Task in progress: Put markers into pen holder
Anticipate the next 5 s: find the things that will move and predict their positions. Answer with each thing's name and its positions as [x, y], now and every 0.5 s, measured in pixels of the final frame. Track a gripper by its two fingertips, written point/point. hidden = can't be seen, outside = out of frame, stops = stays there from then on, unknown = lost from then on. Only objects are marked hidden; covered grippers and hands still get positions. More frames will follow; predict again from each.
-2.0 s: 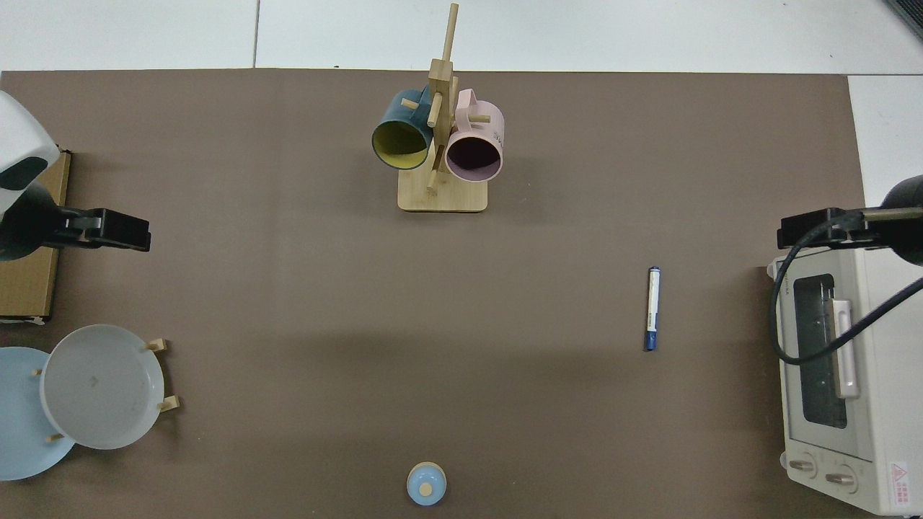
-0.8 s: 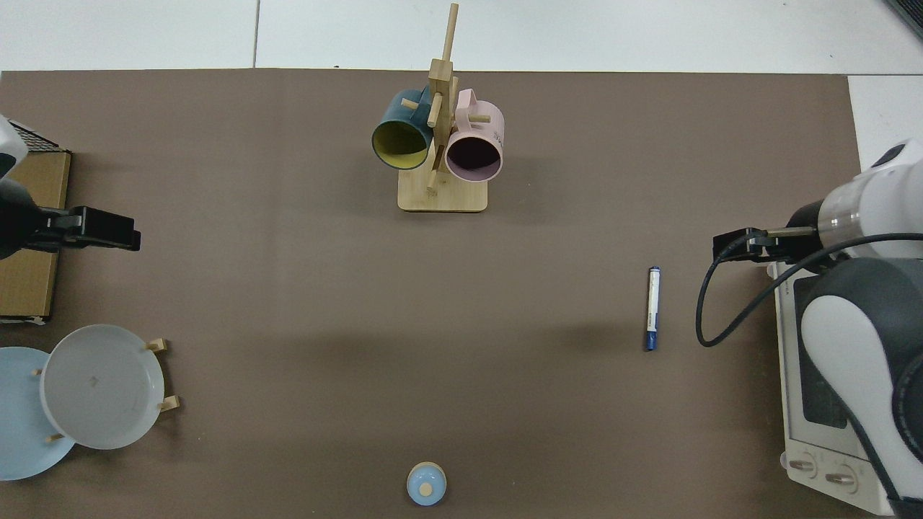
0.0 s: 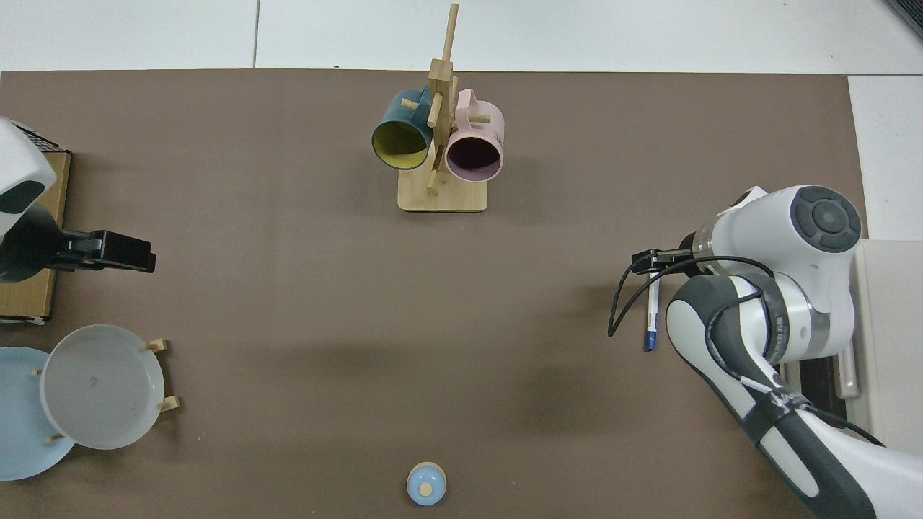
white marker with blue cap: [652, 308] [652, 308] [652, 308] [648, 307] [634, 296] [605, 293] [530, 305] [485, 310] [452, 303] [429, 294] [420, 300]
robot's left gripper: [149, 264]/[74, 264] [150, 264]/[75, 264] [150, 264]/[75, 264] [134, 262]/[57, 264] [127, 259]/[49, 261] [170, 261]/[96, 244] [253, 292]/[197, 240] [302, 322]/[278, 249] [371, 344]/[352, 271] [386, 341]/[371, 281] [385, 317]/[381, 303]
robot's right gripper: [691, 269]/[640, 269] [676, 276]/[628, 275] [658, 276]/[646, 276] [653, 277]/[645, 276] [647, 263]/[637, 260] [607, 268]/[598, 262] [566, 292]/[560, 281] [514, 307]/[511, 294] [470, 297]/[469, 284] [462, 302]/[461, 289] [459, 303]/[457, 290]

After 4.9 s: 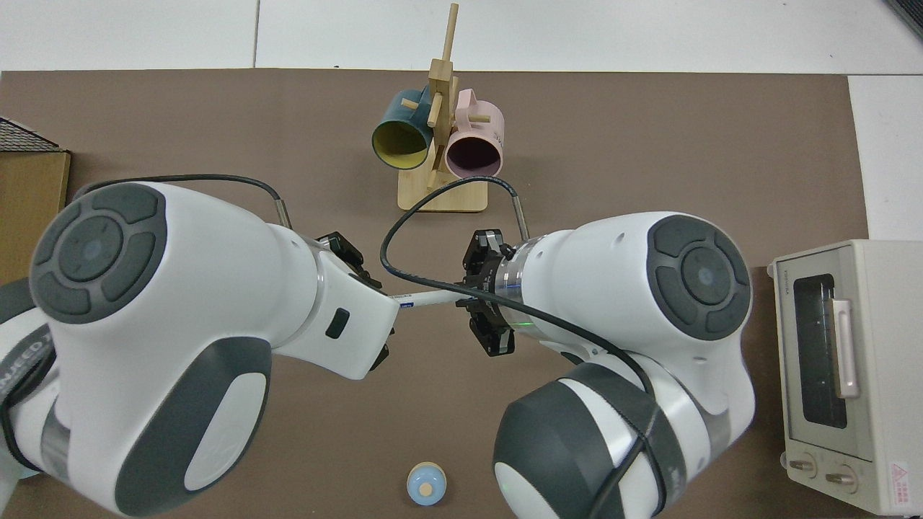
white marker with blue cap: [421, 300] [415, 301] [381, 288] [347, 275] [330, 268] [214, 246] [75, 219] hidden hidden hidden hidden
robot's left gripper: [385, 317]/[381, 303] [384, 313]/[380, 300] [356, 304]/[352, 290] [323, 292]/[319, 279] [273, 279]/[268, 266] [156, 259]/[151, 246] [25, 228]/[25, 213] outside outside outside outside
robot's right gripper: [459, 303]/[457, 289] [460, 317]/[455, 278] [545, 310]/[522, 243] [694, 283]/[638, 242] [778, 270]/[705, 268] [815, 265]/[741, 264] [836, 264]/[761, 259] [839, 245]/[765, 239] stops

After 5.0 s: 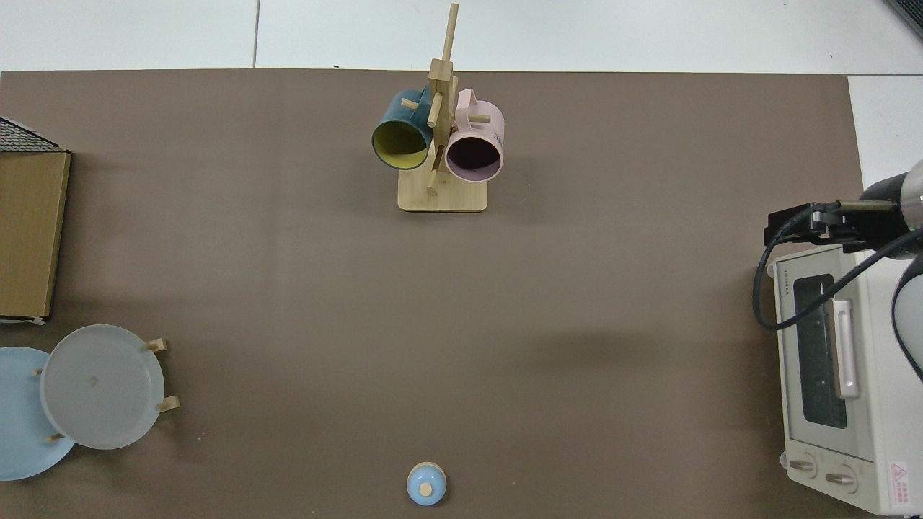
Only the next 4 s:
robot's left gripper: outside outside outside outside [42, 250]/outside [106, 242]/[25, 233] [127, 242]/[46, 240] [149, 245]/[68, 241] [177, 248]/[96, 245]

